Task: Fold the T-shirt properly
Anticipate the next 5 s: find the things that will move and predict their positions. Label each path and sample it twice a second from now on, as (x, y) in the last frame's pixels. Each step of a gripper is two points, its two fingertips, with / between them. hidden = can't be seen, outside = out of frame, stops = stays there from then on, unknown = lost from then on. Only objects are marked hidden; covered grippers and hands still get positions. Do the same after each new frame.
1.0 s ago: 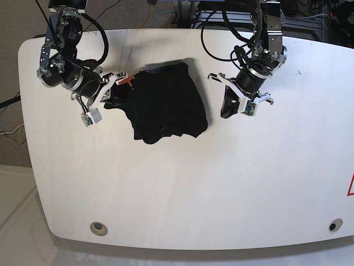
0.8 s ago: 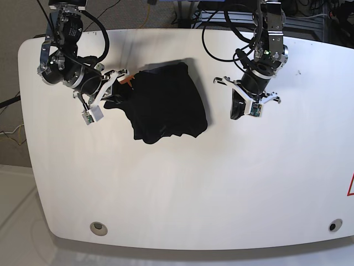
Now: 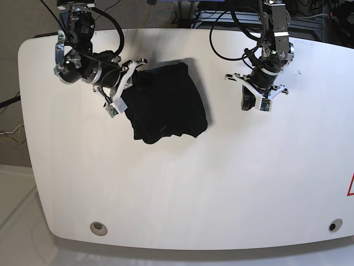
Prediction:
black T-shirt with orange print: (164, 103) (170, 108) (179, 119) (188, 132) (195, 142) (192, 145) stops
robot's left gripper: (245, 110)/(245, 110) (267, 108)/(267, 108) (271, 109)/(271, 109) (271, 108)/(271, 108) (271, 109)/(271, 109) (289, 119)/(288, 119) (301, 111)/(301, 111) (332, 85)/(332, 85) outside (329, 2)/(329, 2) outside
robot's right gripper: (147, 87)/(147, 87) (155, 90)/(154, 90) (172, 102)/(172, 103) (181, 118)/(181, 118) (183, 127)/(182, 127) (176, 135)/(175, 136) (127, 149)/(127, 149) (49, 113)/(48, 113) (6, 66)/(6, 66) (20, 19)/(20, 18) outside

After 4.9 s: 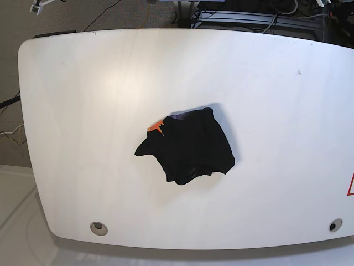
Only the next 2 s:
robot's left gripper: outside outside (267, 14)/(267, 14) (247, 15)/(247, 15) (248, 17)/(246, 16)
robot's right gripper: outside outside outside (138, 2)/(136, 2) (143, 1)/(141, 1)

